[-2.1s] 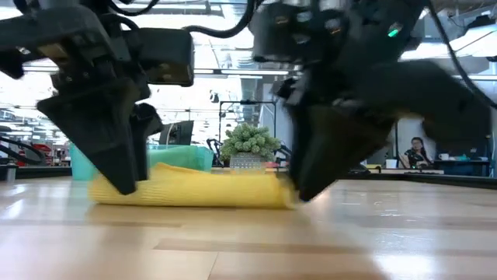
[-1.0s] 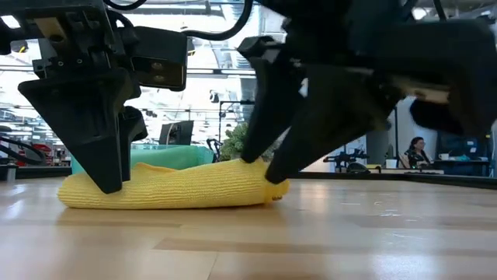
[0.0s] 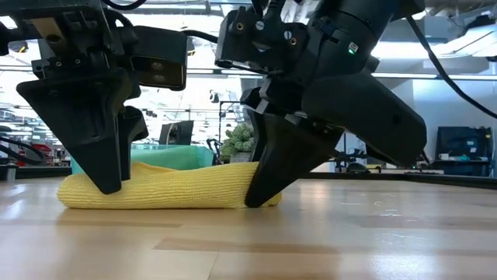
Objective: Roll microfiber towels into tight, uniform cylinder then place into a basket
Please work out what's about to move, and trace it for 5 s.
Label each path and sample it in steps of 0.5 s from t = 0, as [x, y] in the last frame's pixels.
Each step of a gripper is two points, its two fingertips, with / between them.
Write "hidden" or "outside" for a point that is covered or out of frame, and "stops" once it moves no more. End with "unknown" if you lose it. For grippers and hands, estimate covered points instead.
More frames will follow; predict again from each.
yellow microfiber towel: [171, 187] [173, 186] [174, 186] [172, 188] [171, 190] [163, 188] [161, 187] [161, 187] [172, 187] [168, 186] [167, 186]
robot's left gripper: [109, 209]/[97, 207] [110, 209]/[98, 206] [109, 209]/[98, 207] [109, 209]/[98, 207] [110, 209]/[96, 207] [106, 197]/[86, 197] [94, 153]/[64, 158] [104, 161]/[77, 170] [115, 183]/[106, 195] [104, 193]/[103, 194] [81, 158]/[81, 157]
robot's right gripper: [256, 211]/[251, 205] [292, 204]/[275, 187] [282, 165]/[259, 151] [257, 188]/[239, 172] [250, 217]/[242, 201] [242, 211]/[241, 207] [241, 212]/[240, 209] [241, 213]/[240, 210] [240, 211]/[239, 208] [231, 201]/[231, 199] [201, 175]/[201, 175]

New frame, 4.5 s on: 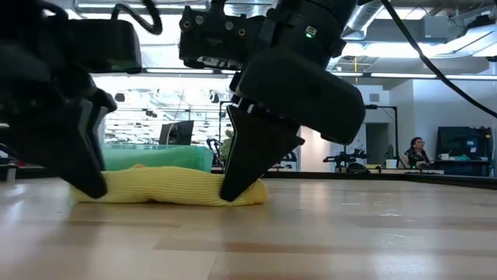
robot's left gripper: [104, 193]/[103, 194] [81, 158]/[81, 157] [102, 173]/[103, 172] [90, 202]/[91, 201] [90, 203]/[91, 202] [89, 203]/[90, 202] [86, 202]/[87, 201] [82, 202]/[84, 200] [86, 205]/[88, 197] [92, 185]/[87, 176] [129, 90]/[111, 75]
robot's right gripper: [231, 201]/[231, 199] [201, 175]/[201, 175] [189, 170]/[191, 171] [193, 171]/[196, 173] [271, 189]/[271, 186] [163, 63]/[167, 66] [196, 159]/[199, 156] [208, 204]/[210, 200] [213, 209]/[214, 205] stops

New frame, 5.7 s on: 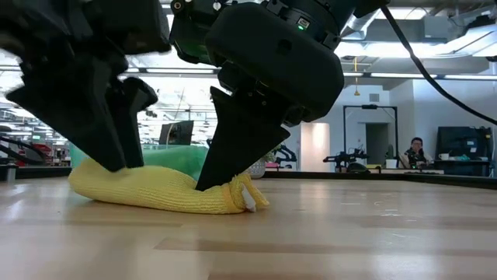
yellow microfiber towel: [166, 187] [159, 187] [152, 187] [148, 187] [146, 187] [144, 187] [144, 188] [142, 188] [141, 184] [145, 183] [160, 184]
robot's left gripper: [144, 164]/[128, 165] [128, 206]/[118, 205] [104, 215]/[101, 206] [97, 217]/[95, 206] [94, 218]/[92, 206] [94, 218]/[92, 206] [94, 218]/[93, 205] [96, 217]/[93, 205] [108, 177]/[90, 169] [101, 130]/[70, 129] [112, 174]/[92, 185]
robot's right gripper: [213, 210]/[214, 206] [213, 210]/[214, 206] [222, 192]/[223, 187] [277, 126]/[273, 120] [261, 105]/[255, 102] [233, 159]/[225, 148] [220, 169]/[205, 149] [215, 210]/[212, 195] [221, 210]/[221, 208] stops

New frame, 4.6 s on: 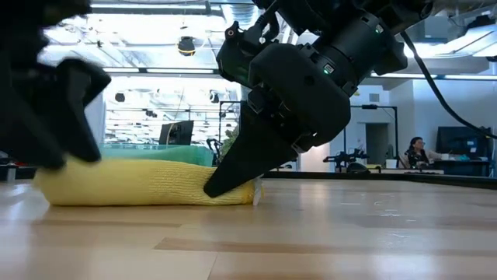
yellow microfiber towel: [146, 183] [159, 184] [156, 183] [162, 184] [164, 184] [156, 169] [156, 142] [160, 106] [164, 115] [168, 125] [172, 135]
robot's left gripper: [101, 148]/[70, 153] [111, 164]/[90, 174] [122, 158]/[105, 170] [120, 181]/[104, 195] [117, 195]/[109, 202] [108, 173]/[107, 174] [117, 129]/[116, 129] [133, 99]/[133, 100] [156, 114]/[156, 114] [150, 145]/[150, 145] [153, 136]/[153, 137]
robot's right gripper: [218, 209]/[219, 208] [219, 210]/[219, 208] [219, 210]/[219, 209] [219, 211]/[220, 210] [218, 210]/[219, 209] [197, 188]/[198, 188] [180, 142]/[181, 141] [178, 100]/[179, 100] [185, 104]/[186, 104] [184, 131]/[185, 131] [182, 118]/[184, 119]

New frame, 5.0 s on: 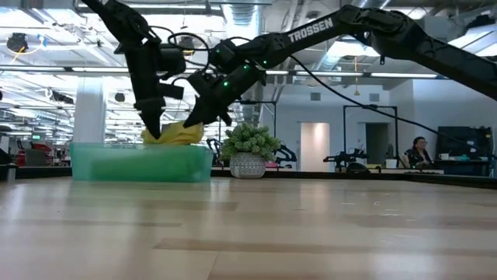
yellow microfiber towel: [172, 135] [169, 154] [169, 162] [170, 163] [172, 163] [172, 163] [172, 163] [172, 163] [168, 163] [156, 163] [156, 163]
robot's left gripper: [153, 136]/[153, 137] [147, 146]/[147, 146] [147, 164]/[148, 165] [142, 164]/[142, 165] [148, 152]/[148, 154] [149, 111]/[151, 111] [146, 86]/[147, 84] [143, 92]/[144, 89] [138, 94]/[141, 93] [137, 94]/[141, 93] [141, 111]/[145, 111]
robot's right gripper: [182, 118]/[184, 119] [184, 135]/[185, 135] [185, 152]/[187, 153] [181, 151]/[188, 153] [184, 140]/[190, 142] [211, 116]/[213, 118] [219, 136]/[220, 137] [229, 155]/[230, 155] [216, 153]/[217, 153] [202, 139]/[203, 139] [228, 78]/[229, 78]

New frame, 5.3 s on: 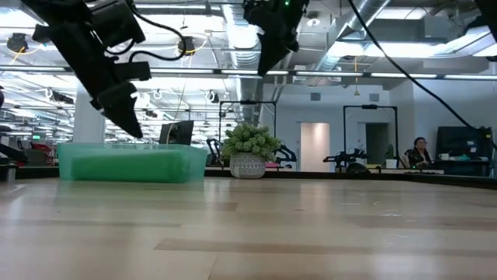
yellow microfiber towel: [156, 163] [153, 155] [149, 158] [145, 162] [143, 164] [143, 164] [139, 164] [105, 164] stops
translucent green plastic basket: [132, 163] [128, 159] [124, 160] [119, 162] [116, 163] [116, 163] [111, 162] [76, 161] stops
robot's left gripper: [138, 133]/[141, 134] [129, 147]/[131, 149] [114, 154]/[117, 154] [99, 154]/[105, 152] [118, 113]/[124, 112] [128, 123]/[136, 124] [132, 148]/[141, 151] [93, 147]/[99, 153] [160, 128]/[166, 129] [176, 86]/[177, 84] [138, 49]/[134, 40]
robot's right gripper: [254, 70]/[254, 70] [260, 73]/[261, 73] [264, 76]/[264, 77] [265, 78]/[266, 78] [272, 79]/[272, 79] [271, 72]/[271, 73] [272, 72]/[272, 73] [273, 73]/[274, 73] [293, 78]/[293, 78] [326, 84]/[326, 84] [358, 75]/[357, 76]

